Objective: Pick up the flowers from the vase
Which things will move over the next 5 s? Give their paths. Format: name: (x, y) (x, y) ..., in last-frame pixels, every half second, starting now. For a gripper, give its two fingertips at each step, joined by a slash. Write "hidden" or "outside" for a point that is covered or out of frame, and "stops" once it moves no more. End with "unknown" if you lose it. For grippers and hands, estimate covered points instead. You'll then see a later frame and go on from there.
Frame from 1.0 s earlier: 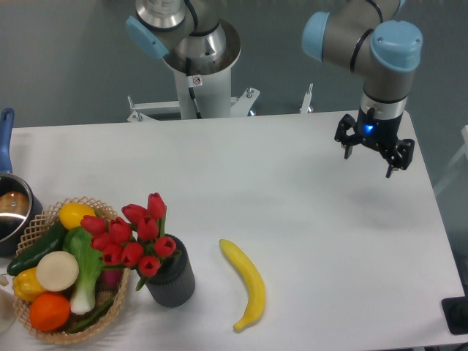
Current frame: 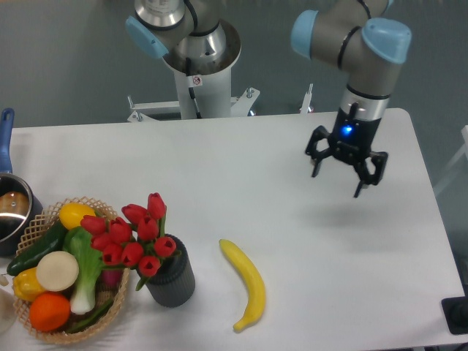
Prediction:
red tulip bouquet: (134, 241) (134, 241) (134, 241) (131, 239) (122, 234) (132, 227) (134, 223) (130, 213) (127, 203) (162, 195) (244, 192)
dark grey ribbed vase: (168, 271) (168, 271) (168, 271) (166, 272) (159, 275) (158, 263) (159, 259) stops
gripper: (354, 194)/(315, 176) (271, 226)/(237, 199) (198, 242)/(171, 208) (169, 252)/(145, 215) (145, 245)/(133, 224) (151, 234)/(151, 234) (152, 229)/(152, 229) (149, 222)/(149, 222) (143, 207)/(143, 207) (157, 197)/(157, 197) (259, 196)/(259, 196)

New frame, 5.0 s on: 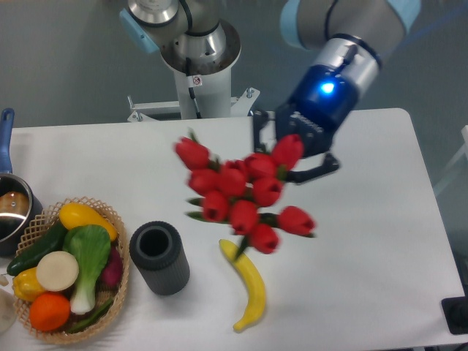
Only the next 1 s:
red tulip bouquet: (244, 192) (323, 227) (355, 227)
gripper: (259, 196)/(259, 196) (336, 214)/(336, 214) (367, 206)/(367, 206)

